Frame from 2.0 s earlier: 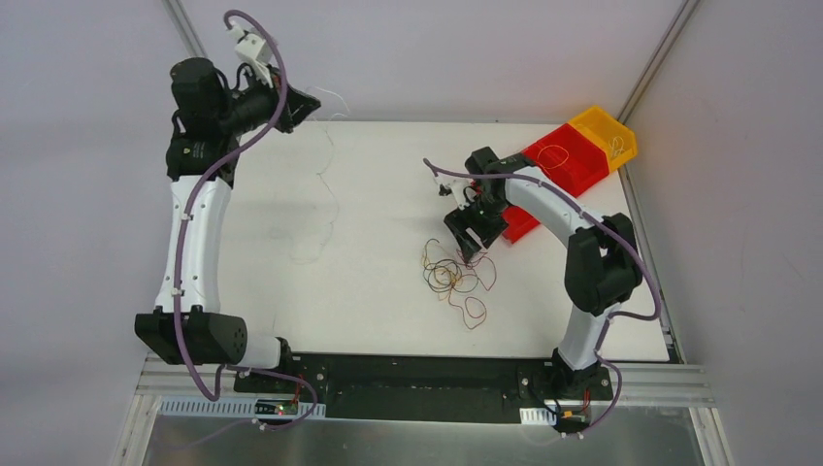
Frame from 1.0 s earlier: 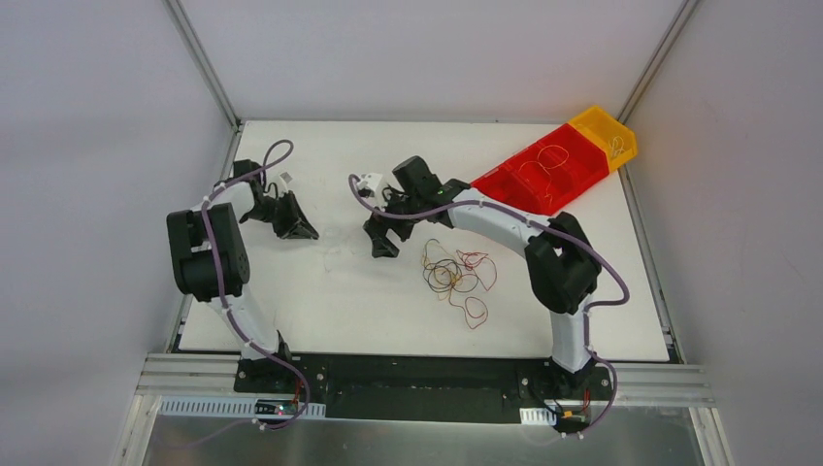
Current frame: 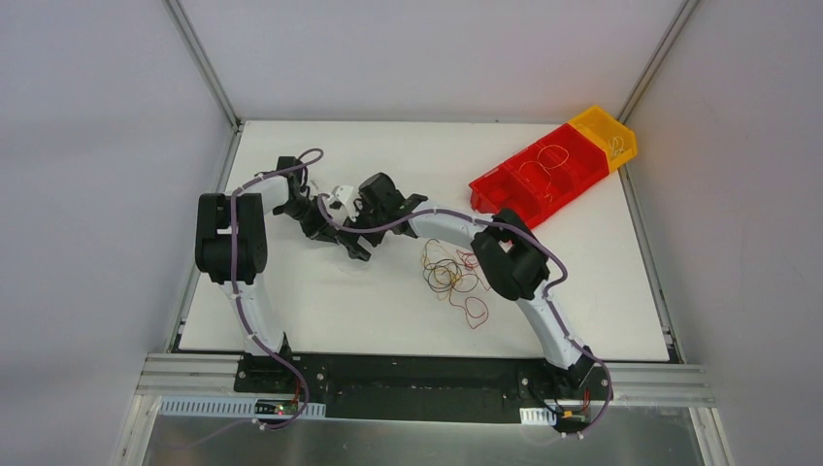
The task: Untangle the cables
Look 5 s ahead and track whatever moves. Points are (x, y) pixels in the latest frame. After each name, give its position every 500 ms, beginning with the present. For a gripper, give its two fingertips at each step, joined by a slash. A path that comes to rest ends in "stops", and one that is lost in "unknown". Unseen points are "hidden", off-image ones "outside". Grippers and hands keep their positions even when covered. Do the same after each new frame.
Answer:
white cable: (347, 256) (349, 252) (365, 217) (407, 171) (543, 135) (602, 100) (604, 112) (606, 125) stops
robot's left gripper: (340, 242)/(341, 241) (343, 241)/(344, 240) (322, 241)/(340, 225) (306, 164)/(333, 174) (349, 177)/(371, 193) (354, 177)/(375, 190) (348, 182)/(372, 191) (344, 180)/(370, 190) (345, 179)/(371, 189) (399, 221)/(421, 220) (422, 269)/(435, 268)
robot's right gripper: (351, 256)/(364, 229) (353, 244)/(357, 236) (381, 248)/(381, 248) (384, 176)/(384, 176) (557, 123)/(557, 123) (615, 98)/(615, 98) (620, 111)/(620, 111) (605, 116)/(611, 121) (596, 108)/(620, 121) (505, 194)/(526, 191) (475, 285)/(493, 275)

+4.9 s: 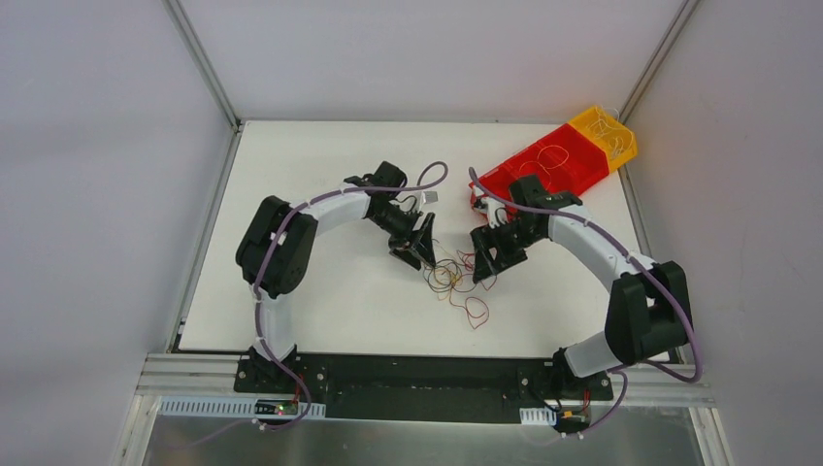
red cable: (473, 283) (470, 282) (461, 272) (478, 254) (564, 234) (602, 187) (621, 128) (616, 131) (606, 132) (589, 122) (585, 117)
yellow cable: (444, 274) (442, 272) (416, 258) (364, 241) (355, 245) (356, 244) (352, 240) (351, 232) stops
dark brown cable: (447, 272) (444, 269) (415, 253) (354, 237) (346, 241) (347, 238) (345, 232) stops
robot's left gripper: (423, 266)/(437, 265) (431, 275)/(438, 274) (393, 245)/(394, 245) (332, 241)/(332, 240) (325, 253)/(326, 252) (326, 249)/(327, 249) (325, 239)/(325, 239) stops
robot's right gripper: (475, 280)/(493, 272) (476, 291)/(486, 284) (497, 287)/(497, 287) (546, 269)/(546, 269) (576, 215)/(576, 215) (600, 150)/(600, 150) (626, 96)/(626, 96) (626, 100)/(626, 100) (596, 112)/(596, 112) (577, 104)/(577, 104) (582, 103)/(582, 103)

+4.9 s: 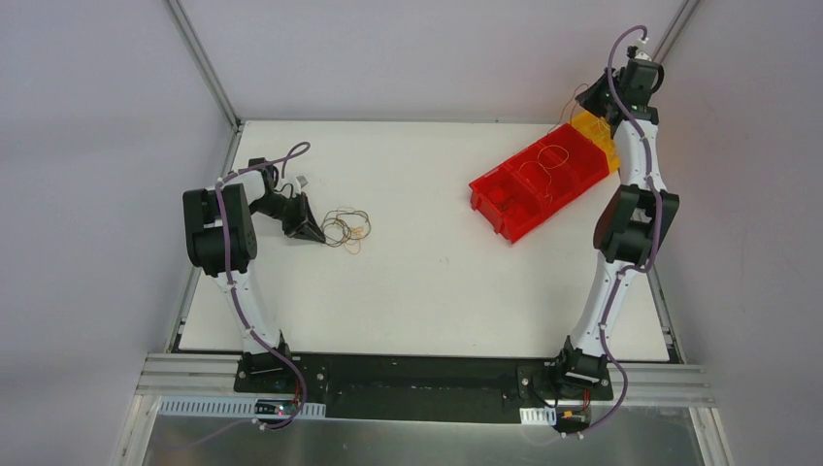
red cable: (583, 115) (604, 135) stops
yellow cable: (351, 232) (351, 232) (381, 238) (402, 251) (408, 258) (410, 260) (413, 256) (454, 180) (524, 154) (594, 135) (587, 137)
dark brown cable: (343, 228) (343, 228) (372, 234) (391, 246) (397, 253) (397, 256) (394, 256) (397, 228) (361, 238) (316, 248) (324, 250)
robot's left gripper: (324, 238)/(325, 238) (324, 239)/(325, 239) (339, 242)/(340, 242) (382, 250)/(382, 250) (377, 264)/(377, 263) (376, 264)/(376, 264) (375, 265)/(376, 264) (347, 265)/(347, 264) (319, 268)/(320, 267) (288, 269)/(289, 269) (315, 262)/(316, 262)
robot's right gripper: (580, 99)/(580, 99) (583, 150)/(583, 150) (578, 147)/(602, 156) (511, 169)/(536, 170) (430, 242)/(443, 237) (410, 260)/(423, 253) (414, 256)/(414, 256) (454, 170)/(454, 170) (538, 117)/(538, 117) (614, 95)/(614, 95) (608, 97)/(608, 97)

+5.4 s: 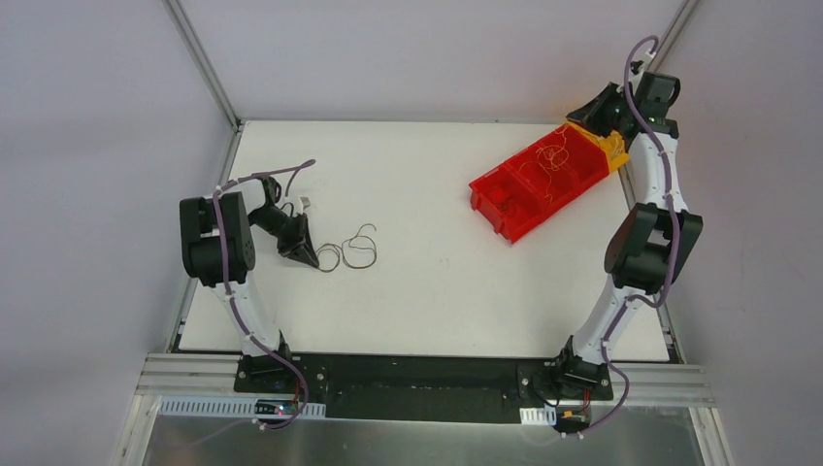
yellow cable: (556, 149) (546, 168) (539, 178) stops
dark brown cable: (347, 251) (347, 250) (364, 251) (409, 254) (412, 255) (412, 256) (411, 256) (414, 256) (410, 255) (420, 262) (414, 262)
robot's left gripper: (318, 264)/(319, 263) (317, 259)/(318, 259) (321, 259)/(322, 258) (385, 247)/(386, 247) (395, 261)/(407, 253) (340, 253)/(353, 238) (320, 256)/(335, 242) (312, 260)/(328, 246) stops
robot's right gripper: (570, 117)/(570, 117) (536, 168)/(536, 168) (528, 176)/(538, 177) (534, 148)/(568, 145) (450, 247)/(475, 240) (420, 263)/(439, 243) (400, 260)/(421, 239) (401, 250)/(411, 242) (394, 232)/(394, 232) (416, 234)/(416, 234) (408, 258)/(425, 241)

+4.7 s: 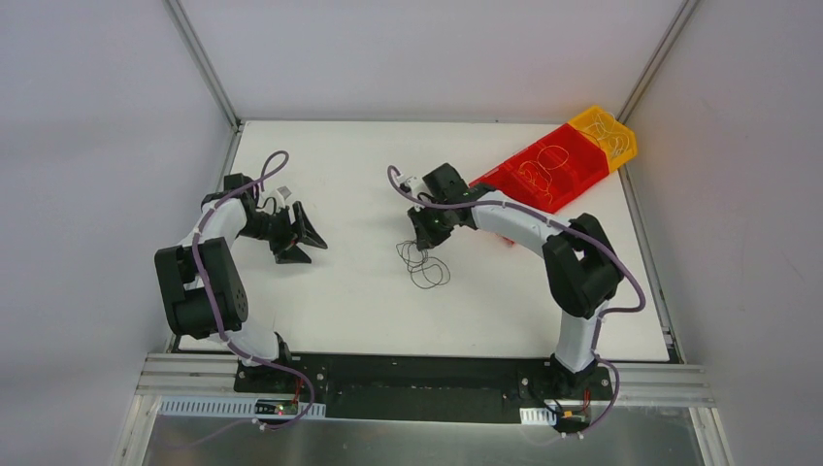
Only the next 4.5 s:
dark brown cable: (423, 264) (413, 262) (413, 261) (417, 258) (424, 246) (482, 201) (509, 191) (512, 202) stops
robot's left gripper: (310, 258)/(326, 245) (310, 257)/(325, 245) (311, 259)/(327, 246) (311, 259)/(327, 246) (311, 256)/(327, 242) (312, 245)/(331, 225) (314, 239)/(334, 220) (311, 233)/(332, 215) (309, 232)/(331, 214) (287, 201)/(316, 193)
robot's right gripper: (418, 248)/(419, 247) (411, 267)/(427, 245) (418, 280)/(410, 248) (421, 283)/(412, 262) (419, 265)/(419, 265) (462, 188)/(462, 188) (500, 176)/(500, 176) (492, 198)/(492, 198) (489, 195)/(505, 197) (493, 169)/(524, 168)

